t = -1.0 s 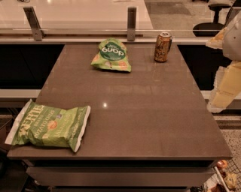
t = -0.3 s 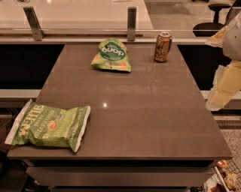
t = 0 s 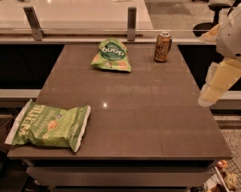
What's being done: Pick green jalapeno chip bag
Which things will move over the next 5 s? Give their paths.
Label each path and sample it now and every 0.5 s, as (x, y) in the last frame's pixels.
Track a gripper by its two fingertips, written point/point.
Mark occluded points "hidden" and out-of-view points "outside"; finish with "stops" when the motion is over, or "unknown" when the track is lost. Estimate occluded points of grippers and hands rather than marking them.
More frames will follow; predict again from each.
robot gripper with yellow fingers: (204, 104)/(200, 39) (178, 101)/(179, 38) (146, 106)/(153, 45) (125, 112)/(133, 51) (104, 118)/(114, 57) (88, 122)/(98, 61) (82, 132)/(92, 70) (74, 145)/(84, 82) (60, 155)/(72, 92) (55, 152)/(65, 95) (55, 148)/(64, 101)

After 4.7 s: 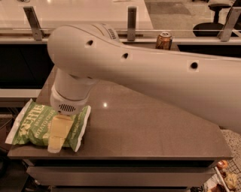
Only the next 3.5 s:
green Kettle jalapeno chip bag: (49, 126) (47, 125) (44, 123) (45, 121) (46, 118) (48, 113) (54, 100) (60, 87)
robot gripper with yellow fingers: (53, 150)/(63, 96) (56, 146)/(64, 103) (59, 142)/(65, 111) (61, 135)/(65, 113) (63, 129)/(66, 115) (66, 121)/(67, 113) (70, 108)/(72, 100) (77, 94)/(79, 87)

